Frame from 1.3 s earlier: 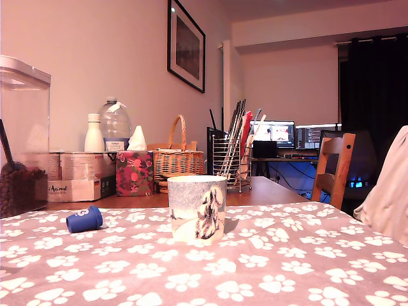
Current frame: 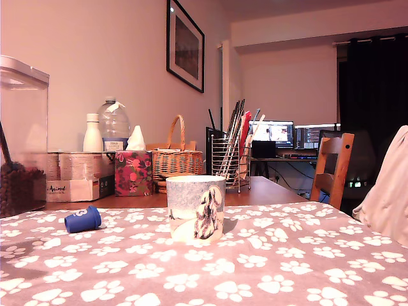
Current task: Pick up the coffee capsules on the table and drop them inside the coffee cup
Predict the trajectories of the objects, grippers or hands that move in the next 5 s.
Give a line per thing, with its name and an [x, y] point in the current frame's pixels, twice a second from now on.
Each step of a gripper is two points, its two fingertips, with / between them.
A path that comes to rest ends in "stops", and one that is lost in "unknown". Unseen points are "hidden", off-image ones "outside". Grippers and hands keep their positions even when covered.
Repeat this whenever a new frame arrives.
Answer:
blue coffee capsule: [84, 220] [84, 220] [84, 220] [84, 220] [84, 220] [84, 220] [84, 220] [84, 220] [83, 220] [83, 218] [86, 205]
gripper: outside outside outside/[17, 143] [8, 157]/[31, 156] [19, 173]/[41, 173] [45, 185]/[65, 185] [70, 199]/[87, 199] [79, 221]/[94, 221] [78, 224]/[89, 225] [79, 225]/[86, 226] [84, 208]/[91, 207]

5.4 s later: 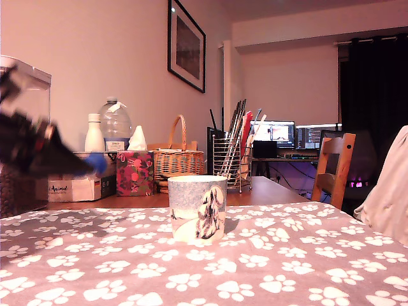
blue coffee capsule: [90, 165] [126, 145] [154, 134] [166, 128] [175, 116] [189, 130] [195, 161] [190, 175] [190, 179] hidden hidden
gripper: [84, 178]/[91, 175] [112, 150]/[119, 145] [152, 143]/[160, 139] [155, 145]/[163, 141] [168, 111]/[177, 106] [188, 138]/[197, 133] [189, 174]/[199, 170] [185, 183]/[195, 179] [186, 183]/[198, 178] [200, 171]/[200, 171] [202, 98]/[202, 98]

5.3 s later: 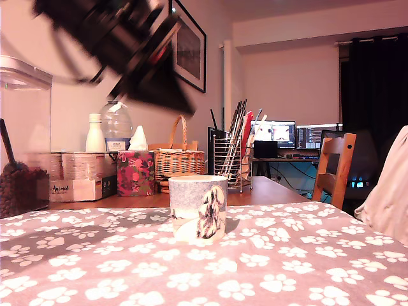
brown coffee capsule: hidden [157, 228] [110, 227] [104, 228] stops
gripper: [190, 117]/[190, 117] [139, 136]/[140, 136] [129, 121]/[129, 121] [122, 152]/[122, 152] [84, 169]/[84, 169] [67, 159]/[67, 159] [67, 174]/[86, 173] [77, 186]/[103, 188] [74, 208]/[100, 212] [88, 219]/[113, 223] [93, 230]/[111, 233]

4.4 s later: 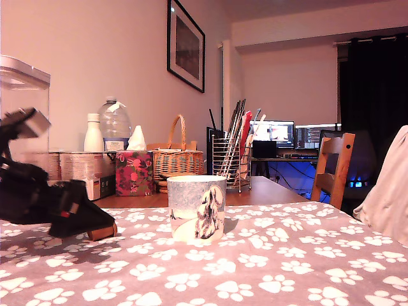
brown coffee capsule: [104, 228] [105, 228] [107, 228] [110, 217] [123, 164] [141, 137] [149, 131] [166, 126] [179, 129] [188, 156] [189, 168]
gripper: [86, 217]/[112, 221] [91, 230]/[113, 233] [98, 232]/[105, 233] [104, 230]/[110, 230] [115, 178]/[120, 177] [136, 139]/[141, 136] [140, 141]/[146, 138] [166, 130]/[172, 126] [170, 131]/[177, 128] [185, 165]/[192, 162] [185, 174]/[193, 173]

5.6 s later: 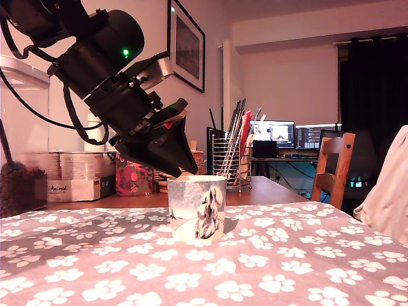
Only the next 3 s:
gripper: [182, 175]/[197, 172] [184, 175]/[195, 173] [189, 150]/[189, 150] [166, 108]/[166, 108] [96, 100]/[96, 100] [26, 108]/[26, 108] outside

